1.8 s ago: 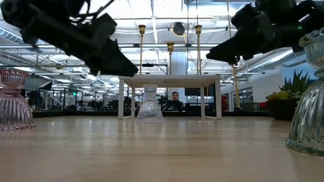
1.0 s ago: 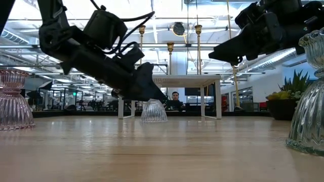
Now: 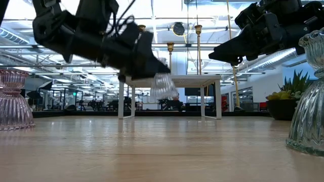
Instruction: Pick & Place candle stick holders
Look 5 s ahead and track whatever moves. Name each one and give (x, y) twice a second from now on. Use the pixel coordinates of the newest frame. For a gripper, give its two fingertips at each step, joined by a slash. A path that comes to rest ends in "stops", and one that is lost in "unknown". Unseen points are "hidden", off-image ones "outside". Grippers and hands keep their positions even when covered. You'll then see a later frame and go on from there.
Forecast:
clear glass candle holder: (164, 81) (145, 50) (138, 63) stops
green glass candle holder: (311, 97) (311, 97) (311, 97) (311, 97) (311, 97) (311, 97) (311, 97) (311, 97) (311, 97) (311, 97) (321, 135)
robot's left gripper: (165, 74)/(170, 70) (150, 42)/(155, 38) (141, 59)/(147, 56) (139, 64)/(145, 62) (139, 64)/(147, 61) (138, 57)/(147, 55) (134, 48)/(142, 45) (130, 35)/(134, 29) (128, 38)/(127, 31) stops
robot's right gripper: (214, 46)/(210, 53) (214, 46)/(210, 53) (214, 46)/(210, 53) (214, 46)/(210, 53) (214, 46)/(210, 53) (214, 46)/(210, 53) (214, 46)/(210, 53) (233, 30)/(222, 40) outside/(267, 21) outside/(275, 35) outside/(303, 23)

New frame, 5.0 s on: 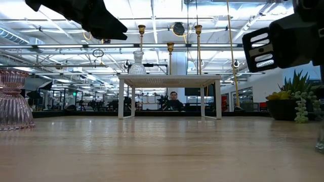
green glass candle holder: (321, 135) (321, 141) (315, 100) (312, 97) (306, 97) (301, 96) (298, 96) (295, 96) (271, 95) (218, 74) (178, 43)
robot's right gripper: outside/(303, 23) outside/(289, 18) outside outside/(318, 12) outside/(265, 15) outside/(244, 15) (321, 14)/(240, 42) (309, 41)/(239, 60) (276, 52)/(240, 62) (222, 50)/(205, 58) (176, 19)/(177, 22)

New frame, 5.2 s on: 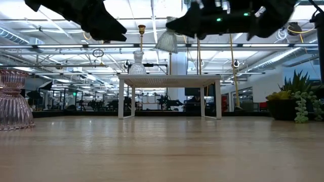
green glass candle holder: (168, 36) (169, 47) (170, 57) (171, 64) stops
robot's left gripper: (126, 40)/(126, 33) (127, 39)/(127, 31) (127, 39)/(127, 31) (127, 39)/(127, 31) (126, 41)/(125, 33) (119, 41)/(114, 33) (103, 37)/(89, 25) (54, 68)/(39, 55) (25, 87)/(9, 78) (23, 105)/(10, 96) (37, 97)/(29, 90)
robot's right gripper: (171, 25)/(174, 28) (173, 53)/(177, 54) (172, 56)/(176, 58) (170, 60)/(174, 61) (170, 60)/(175, 62) (170, 55)/(177, 57) (171, 37)/(178, 40) (172, 20)/(176, 25) (171, 15)/(175, 21) (172, 18)/(175, 23) (174, 24)/(177, 29)

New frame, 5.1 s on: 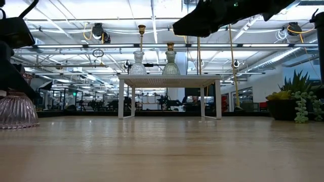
pink glass candle holder: (17, 102) (46, 86) (95, 58) (104, 56) (132, 76) (159, 91) (180, 100) (183, 103) (187, 105) stops
robot's left gripper: (36, 97)/(29, 91) (64, 83)/(63, 76) (108, 54)/(109, 46) (121, 52)/(122, 44) (147, 65)/(151, 60) (170, 82)/(176, 78) (186, 92)/(194, 88) (179, 90)/(188, 88) (159, 59)/(165, 53) (157, 56)/(162, 49) (157, 57)/(162, 50)
robot's right gripper: (176, 26)/(178, 32) (184, 38)/(183, 46) (173, 53)/(173, 62) (158, 43)/(160, 53) (161, 64)/(163, 71) (202, 60)/(199, 67) (215, 61)/(210, 69) (207, 72)/(204, 78) (187, 82)/(190, 86) (180, 94)/(186, 97) (182, 94)/(184, 96)

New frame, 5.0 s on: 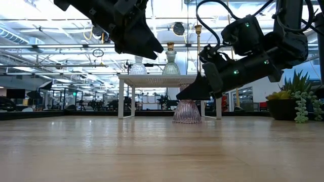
pink glass candle holder: (187, 105) (186, 85) (200, 50) (205, 59) (207, 63) (204, 64) stops
robot's left gripper: (157, 57)/(162, 50) (156, 57)/(161, 51) (156, 58)/(161, 51) (159, 54)/(165, 46) (160, 53)/(165, 46) (160, 53)/(165, 46) (159, 53)/(165, 46) (160, 53)/(165, 46) (160, 49)/(164, 42) (133, 13)/(135, 3) outside
robot's right gripper: (182, 94)/(184, 96) (181, 76)/(184, 79) (195, 35)/(198, 38) (199, 52)/(202, 54) (200, 57)/(203, 58) (199, 54)/(205, 56) (198, 54)/(203, 57) (198, 55)/(204, 57) (202, 48)/(208, 51) (215, 23)/(214, 30) (235, 12)/(234, 14)

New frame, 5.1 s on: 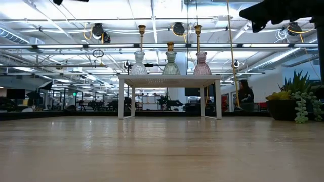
robot's left gripper: outside (83, 26)/(82, 26) (77, 42)/(77, 41) (80, 50)/(80, 50) (80, 48)/(80, 48) (79, 48)/(78, 48) (78, 54)/(77, 53) stops
robot's right gripper: (238, 11)/(238, 11) (248, 23)/(248, 24) (257, 32)/(257, 32) (258, 46)/(258, 46) (256, 43)/(256, 43) (252, 47)/(252, 47) stops

